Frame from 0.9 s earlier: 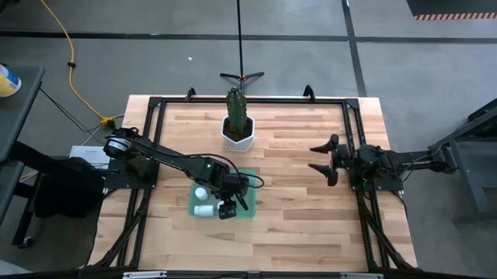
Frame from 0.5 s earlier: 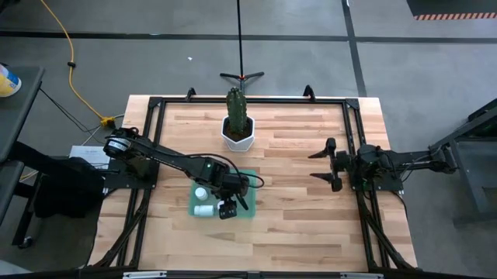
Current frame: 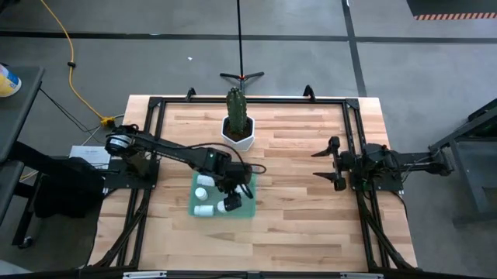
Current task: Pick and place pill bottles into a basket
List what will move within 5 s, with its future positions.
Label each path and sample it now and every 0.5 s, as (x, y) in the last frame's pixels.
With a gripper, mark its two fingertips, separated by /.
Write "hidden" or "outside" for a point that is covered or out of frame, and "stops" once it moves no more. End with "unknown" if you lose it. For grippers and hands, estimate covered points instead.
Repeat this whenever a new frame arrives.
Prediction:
robot's left gripper: (233, 189)/(237, 203) (244, 177)/(247, 192) (243, 146)/(245, 165) (221, 118)/(223, 140) (212, 115)/(212, 136) (212, 133)/(210, 150) (209, 140)/(207, 156) (206, 144)/(202, 160) (203, 152)/(199, 169) (202, 154)/(198, 170) (199, 150)/(196, 167)

